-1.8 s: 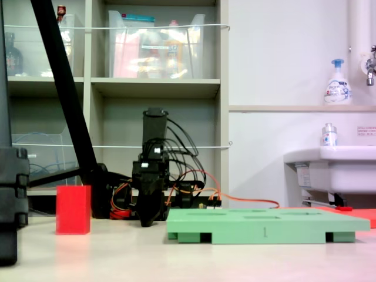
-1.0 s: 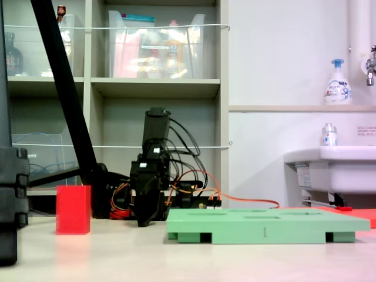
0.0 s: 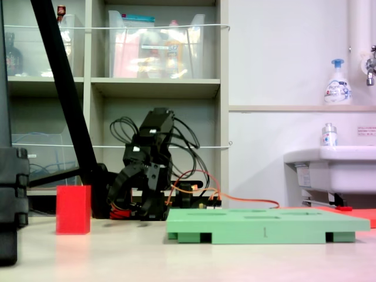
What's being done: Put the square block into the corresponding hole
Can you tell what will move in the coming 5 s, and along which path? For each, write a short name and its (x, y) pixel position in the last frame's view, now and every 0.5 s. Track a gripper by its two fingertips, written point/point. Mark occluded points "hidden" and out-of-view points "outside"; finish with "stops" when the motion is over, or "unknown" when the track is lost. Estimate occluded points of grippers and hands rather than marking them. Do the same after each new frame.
red square block: (73, 210) (73, 210) (73, 210) (73, 210) (73, 210) (80, 209) (85, 208) (89, 197) (110, 175) (198, 158) (236, 165)
black robot gripper: (109, 203)/(143, 215) (87, 185)/(133, 203) (64, 167)/(123, 192) (44, 165)/(114, 194) (28, 186)/(106, 216) (47, 202)/(105, 216) (62, 210)/(106, 214) (71, 198)/(110, 203) (93, 176)/(133, 182) (179, 163)/(217, 161) (217, 170)/(254, 166)

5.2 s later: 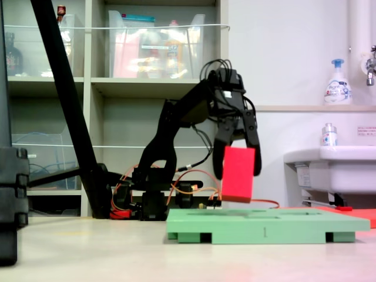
red square block: (238, 175) (249, 177) (254, 183) (258, 190) (263, 196) (262, 201) (262, 207) (261, 213) stops
black robot gripper: (219, 179)/(257, 175) (230, 185)/(268, 179) (234, 192)/(273, 185) (238, 198)/(277, 192) (243, 205)/(282, 199) (229, 187)/(279, 186) (216, 169)/(275, 174) (202, 152)/(272, 161) outside (147, 226)/(150, 226) (147, 226)/(151, 226)

